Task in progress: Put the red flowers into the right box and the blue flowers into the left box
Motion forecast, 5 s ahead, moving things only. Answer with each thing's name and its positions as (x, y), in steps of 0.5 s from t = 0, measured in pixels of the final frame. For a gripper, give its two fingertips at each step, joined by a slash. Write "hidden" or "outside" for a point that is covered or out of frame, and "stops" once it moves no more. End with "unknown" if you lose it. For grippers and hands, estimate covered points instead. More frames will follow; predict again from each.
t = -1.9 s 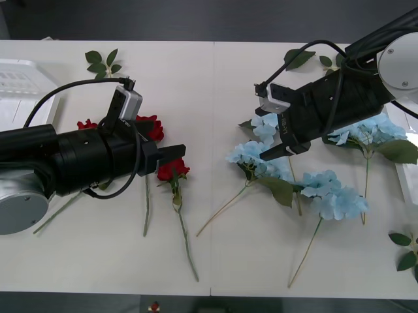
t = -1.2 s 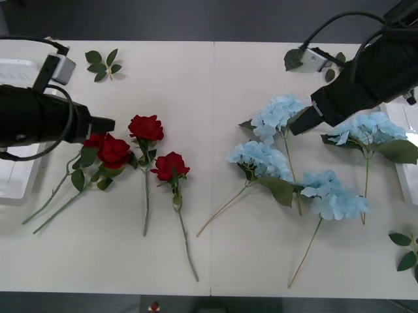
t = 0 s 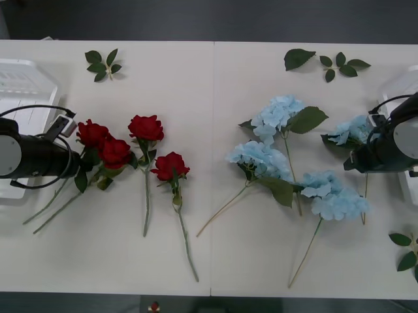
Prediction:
red rose: (75, 164) (82, 166) (92, 159) (117, 125) (172, 110) (205, 93) (213, 81) (223, 81) (233, 81) (242, 81) (246, 83)
red rose: (97, 175) (102, 176) stops
blue hydrangea: (368, 148) (366, 148) (364, 137) (366, 96) (362, 93) (355, 114) (353, 122) stops
robot's left gripper: (90, 166)/(64, 153) (90, 158)/(87, 157) (89, 154)/(89, 154) (95, 113)/(94, 113) (178, 103)/(178, 103) (210, 82)/(210, 82) (218, 68)/(218, 68) (224, 72)/(223, 72) (249, 70)/(248, 70) stops
robot's right gripper: (348, 167)/(383, 166) (353, 168)/(367, 168) (357, 161)/(357, 161) (348, 116)/(348, 116) (366, 112)/(367, 112) (349, 139)/(352, 138) (336, 142)/(362, 140) (363, 103)/(374, 100) (313, 136)/(322, 124) (265, 183)/(274, 160) (218, 166)/(229, 149)

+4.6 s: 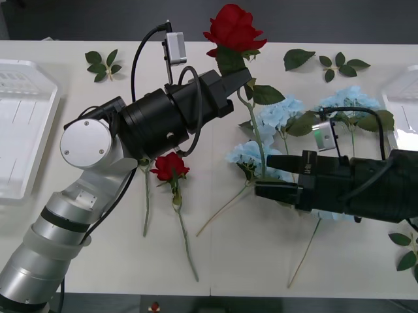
red rose: (244, 81) (246, 83) (248, 85) (250, 87) (353, 82) hidden hidden hidden hidden hidden hidden
red rose: (104, 178) (104, 178) (104, 178) (104, 178) (104, 178) (104, 178) (104, 178) (104, 178) (112, 184) (90, 149) (153, 105)
robot's left gripper: (248, 71)/(248, 71) (247, 71)/(247, 71) (246, 72)/(246, 72) (213, 99)/(202, 102) (124, 158)/(112, 152) (93, 179)/(71, 162) (116, 174)/(93, 158) (121, 174)/(103, 163) (125, 171)/(125, 171) (88, 130)/(87, 130) (172, 86)/(172, 86)
robot's right gripper: (253, 184)/(263, 161) (216, 159)/(225, 146) (221, 148)/(221, 148) (232, 150)/(233, 150) (333, 138)/(333, 138) outside outside outside outside (362, 131)/(393, 126) (326, 147)/(357, 141)

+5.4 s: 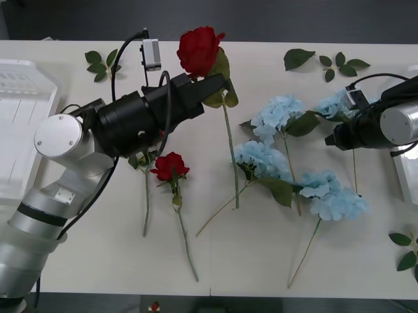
red rose: (212, 99) (214, 98) (215, 97) (216, 96) (216, 96) (216, 96) (216, 95) (209, 96) (224, 95) (350, 80) (416, 63)
robot's left gripper: (223, 77)/(223, 77) (226, 76)/(226, 76) (226, 74)/(226, 74) (227, 73)/(227, 74) (227, 73)/(227, 74) (227, 73)/(227, 73) (227, 73)/(227, 73) (229, 72)/(222, 76) (179, 132)/(168, 125) (126, 161)/(106, 152) (143, 142)/(119, 137)
robot's right gripper: (328, 141)/(357, 135) (341, 133)/(369, 124) (354, 125)/(370, 118) (312, 174)/(315, 150) (252, 193)/(261, 163) (214, 172)/(227, 145) (221, 152)/(221, 152) (219, 154)/(219, 154) (241, 149)/(241, 149) (368, 127)/(369, 127) outside

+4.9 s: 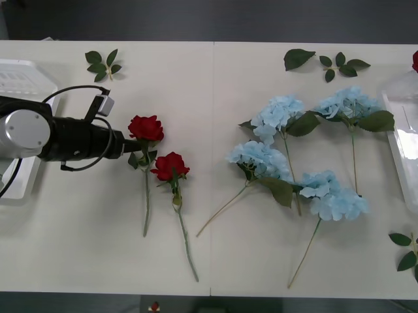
red rose: (146, 164) (146, 164) (146, 164) (145, 164) (148, 165) (150, 119) (212, 78) (221, 82) (229, 86) (235, 88) (238, 88)
robot's left gripper: (140, 145)/(116, 138) (155, 146)/(129, 137) (159, 156)/(133, 143) (151, 151)/(139, 145) (156, 152)/(156, 152) (156, 105)/(156, 105) (217, 53)/(217, 53) (241, 67)/(241, 67) (241, 68)/(241, 68) (245, 69)/(245, 70) (249, 68)/(248, 68)
robot's right gripper: outside outside outside outside (385, 140)/(417, 138) (350, 137)/(384, 135) (341, 146)/(373, 145) (347, 138)/(379, 138) (359, 108)/(377, 108) (352, 144)/(354, 136) (312, 177)/(313, 157)

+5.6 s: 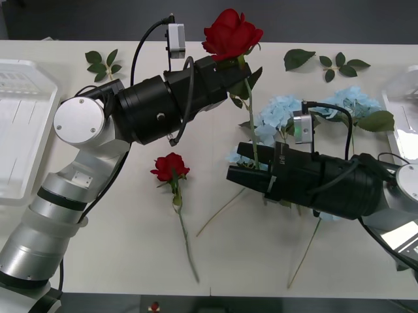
red rose: (241, 87) (241, 87) (242, 86) (250, 85) (261, 83) (373, 70) hidden hidden (413, 116) (410, 129) (410, 129)
red rose: (176, 203) (176, 203) (176, 203) (176, 203) (176, 203) (176, 203) (176, 203) (176, 203) (174, 203) (172, 198) (182, 183)
robot's left gripper: (248, 67)/(248, 67) (248, 67)/(248, 67) (248, 67)/(248, 67) (220, 94)/(213, 105) (144, 173)/(139, 174) (142, 176)/(120, 181) (178, 172)/(146, 181) (183, 183)/(149, 188) (180, 177)/(157, 180) (172, 179)/(167, 179) (183, 146)/(178, 148)
robot's right gripper: (227, 169)/(236, 147) (203, 155)/(209, 145) (207, 149)/(207, 148) (208, 148)/(208, 147) (243, 145)/(243, 145) (361, 127)/(361, 126) outside outside outside outside (363, 124)/(388, 126)

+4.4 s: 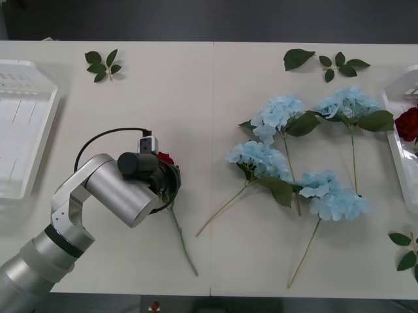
red rose: (169, 201) (182, 185) (184, 175) (186, 164) (206, 151) (248, 131) (255, 123) (255, 123) (253, 123) (252, 121) (261, 115)
robot's left gripper: (169, 178)/(164, 179) (180, 160)/(175, 161) (206, 100)/(202, 103) (195, 131)/(193, 132) (209, 126)/(207, 124) (252, 101)/(249, 101) (256, 94)/(253, 94) (256, 94)/(253, 94) (256, 94)/(253, 94) (256, 94)/(253, 94) (242, 121)/(228, 116)
robot's right gripper: outside (367, 117)/(390, 120) (343, 127)/(371, 130) (330, 140)/(358, 139) (325, 134)/(351, 134) (334, 136)/(345, 131) (330, 169)/(333, 155) (292, 187)/(295, 167) (247, 175)/(253, 162) (246, 169)/(246, 169) (248, 164)/(248, 164)

